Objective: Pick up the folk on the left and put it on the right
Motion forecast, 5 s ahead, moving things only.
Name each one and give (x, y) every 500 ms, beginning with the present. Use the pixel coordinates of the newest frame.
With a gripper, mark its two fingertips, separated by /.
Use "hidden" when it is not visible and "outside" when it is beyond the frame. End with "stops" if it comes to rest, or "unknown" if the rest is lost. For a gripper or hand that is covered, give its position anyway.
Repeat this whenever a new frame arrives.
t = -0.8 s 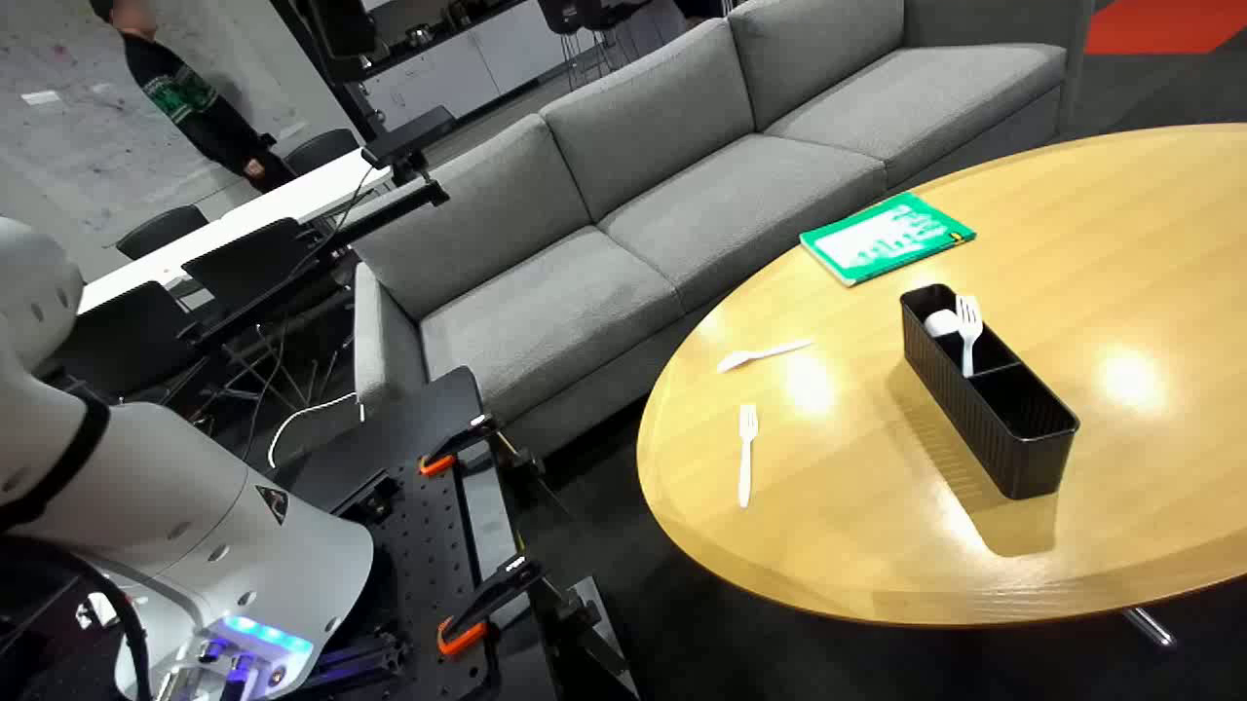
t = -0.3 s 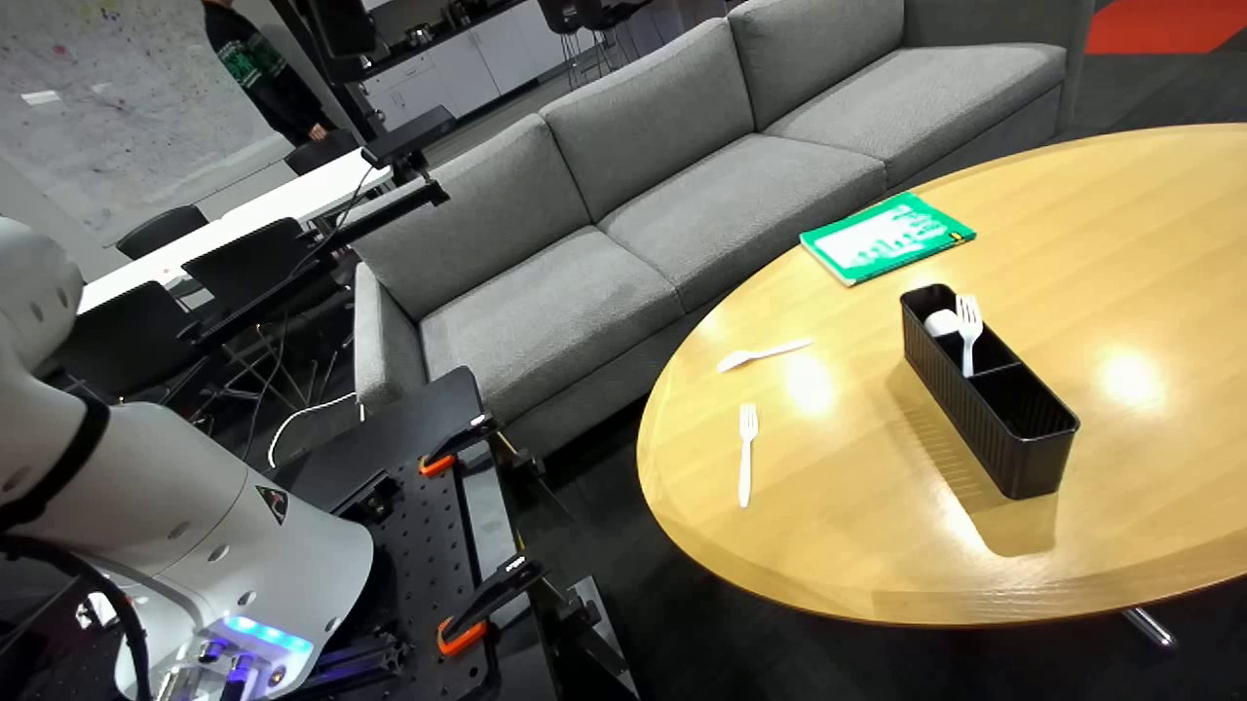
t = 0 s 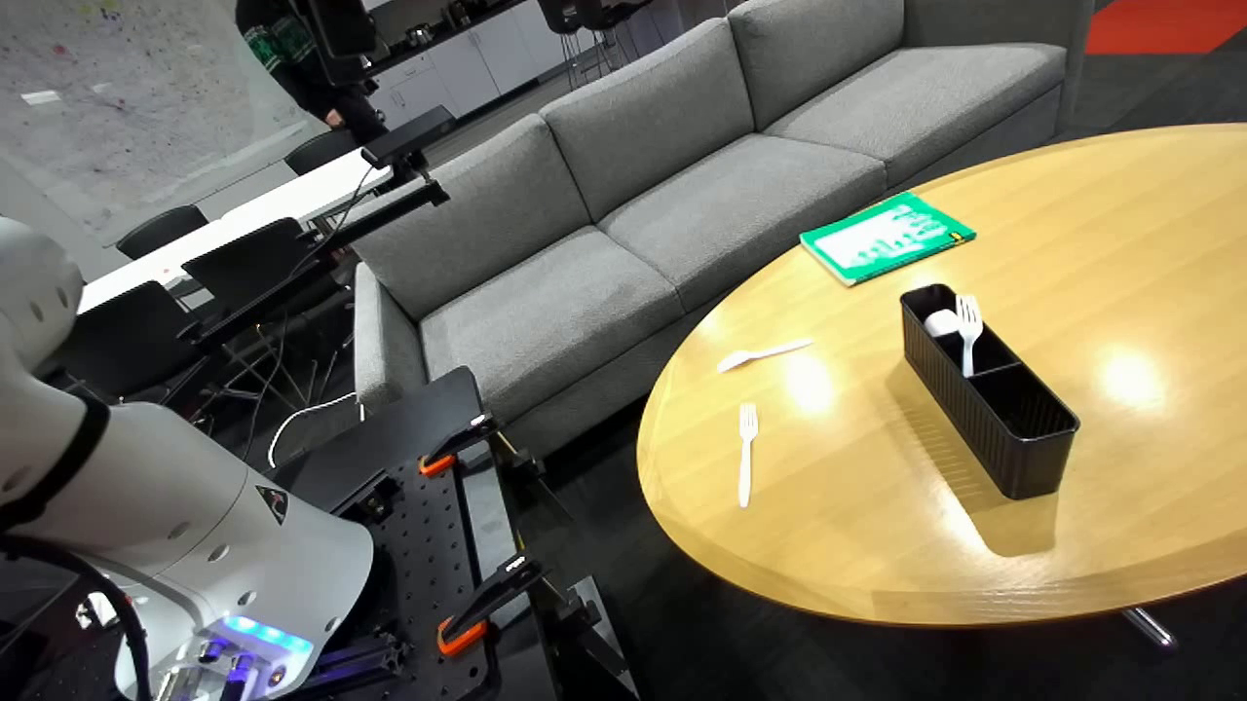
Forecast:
gripper: (365, 52)/(354, 78) (405, 75)/(385, 95) (525, 148)/(499, 146) (550, 186)/(534, 173) (570, 198)/(554, 182) (645, 269)/(629, 239) (707, 301)/(697, 267) (735, 321)/(725, 288) (754, 340)/(744, 307) (763, 360)/(753, 325) (763, 373)/(755, 346)

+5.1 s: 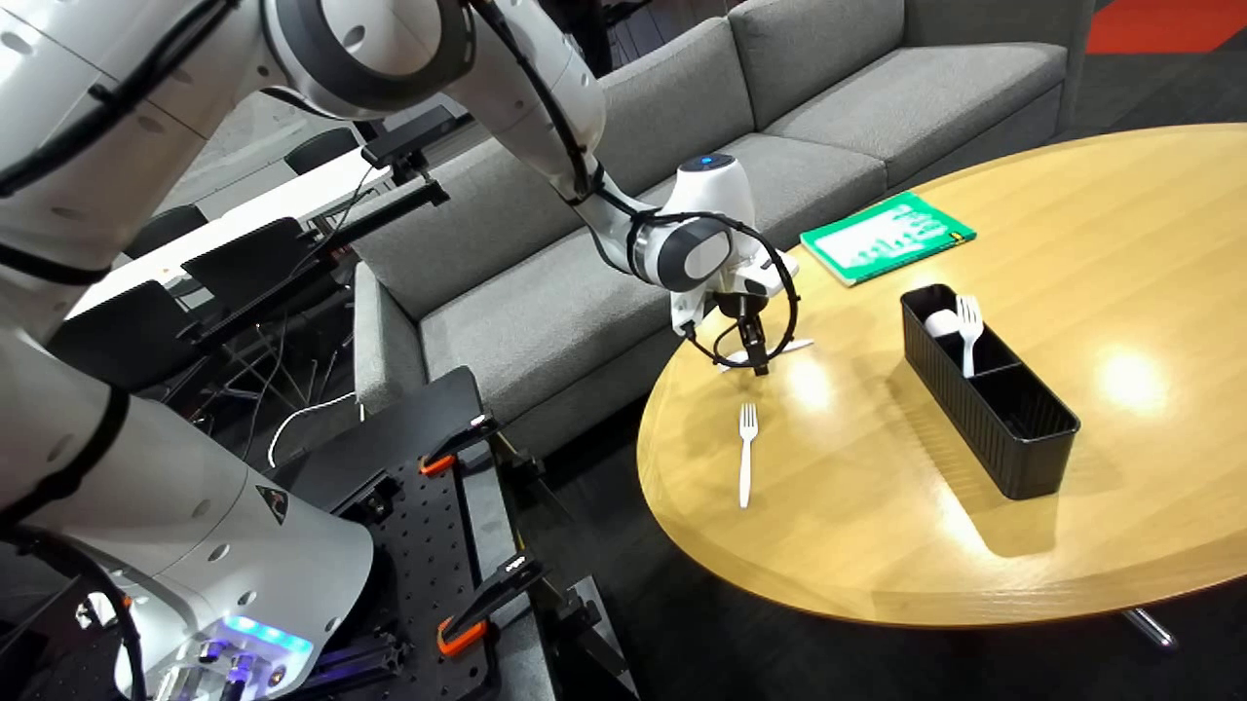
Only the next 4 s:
white plastic fork: (764, 354) (766, 355) (770, 339) (798, 390) (827, 441) (853, 489) (851, 492) stops
gripper: (763, 370)/(757, 348) (763, 357)/(762, 353) (765, 342)/(766, 338) (806, 392)/(809, 386) (841, 450)/(846, 444) (839, 482)/(845, 477) (836, 498)/(858, 480) (805, 475)/(851, 422) (730, 453)/(781, 389)

